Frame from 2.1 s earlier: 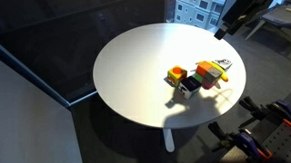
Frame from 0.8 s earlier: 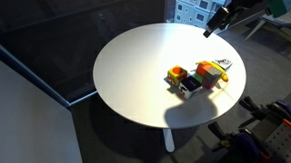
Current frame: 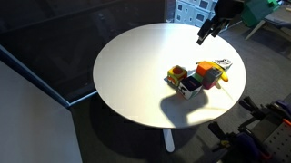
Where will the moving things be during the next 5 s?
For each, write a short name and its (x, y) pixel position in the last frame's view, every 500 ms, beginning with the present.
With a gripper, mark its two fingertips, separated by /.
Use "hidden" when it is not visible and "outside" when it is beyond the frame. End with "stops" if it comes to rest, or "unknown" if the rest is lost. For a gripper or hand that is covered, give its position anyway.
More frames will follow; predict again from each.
gripper: (213, 37)/(199, 44) (210, 42)/(197, 49) (210, 41)/(196, 48) (210, 46)/(196, 53) (209, 58)/(197, 66) (208, 66)/(197, 75) (210, 73)/(199, 82) (207, 75)/(195, 84) (205, 78)/(192, 86) (203, 78)/(191, 86) (200, 78)/(187, 86)

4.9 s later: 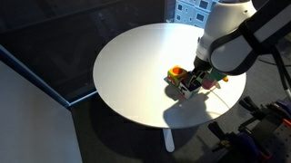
black and white soft cube: (190, 87) (190, 87) (190, 87) (189, 88) (187, 87) (185, 86) (182, 85) (181, 85) stops
gripper: (201, 78)/(188, 86) (197, 79)/(185, 87) (198, 81)/(186, 89) (194, 84)/(188, 88) (190, 83)/(187, 85) (188, 82)/(186, 84) (185, 82)/(183, 84) stops

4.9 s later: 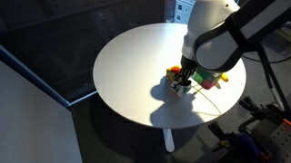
black and white soft cube: (181, 86) (178, 90) (175, 91) (173, 91) (170, 91) stops
gripper: (184, 83)/(181, 84) (182, 85)/(179, 87) (178, 87)/(175, 89) (174, 87)/(172, 89) (175, 86)/(169, 90) (177, 85)/(165, 93) (176, 85)/(164, 93) (177, 76)/(164, 85) (183, 68)/(168, 75) (189, 64)/(174, 70) (190, 64)/(175, 70)

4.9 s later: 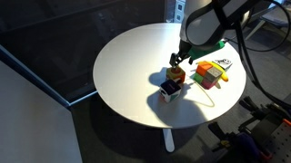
yellow soft cube with orange circle: (176, 75) (176, 75) (176, 75) (176, 75) (176, 76) (175, 76) (172, 70) (168, 67) (166, 70) (168, 76) (171, 79)
gripper: (190, 64)/(175, 70) (188, 65)/(174, 71) (185, 65)/(171, 71) (184, 69)/(170, 75) (181, 71)/(171, 75) (178, 72)/(172, 74) (175, 66)/(171, 68) (171, 59)/(167, 61) (168, 64)/(165, 67) (171, 69)/(167, 72) (174, 72)/(171, 75)

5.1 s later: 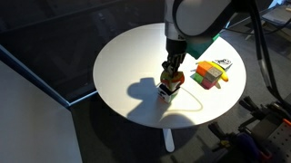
gripper: (175, 73)/(172, 76) (176, 75)/(173, 78) (175, 75)/(172, 78) (175, 74)/(172, 77) (174, 74)/(171, 77) (173, 75)/(171, 77) (171, 76)/(169, 79) (172, 76)/(170, 78) (173, 76)/(170, 79) (177, 72)/(167, 81) (178, 70)/(167, 81)

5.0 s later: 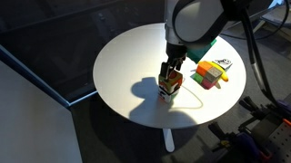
gripper: (178, 70)/(167, 81) (177, 66)/(166, 77) (178, 59)/(166, 69) (188, 52)/(173, 60) (202, 47)/(184, 54) (219, 43)/(201, 49) (230, 46)/(211, 51) (233, 49)/(214, 54) (233, 49)/(214, 54) (234, 49)/(215, 53) (240, 46)/(221, 50)

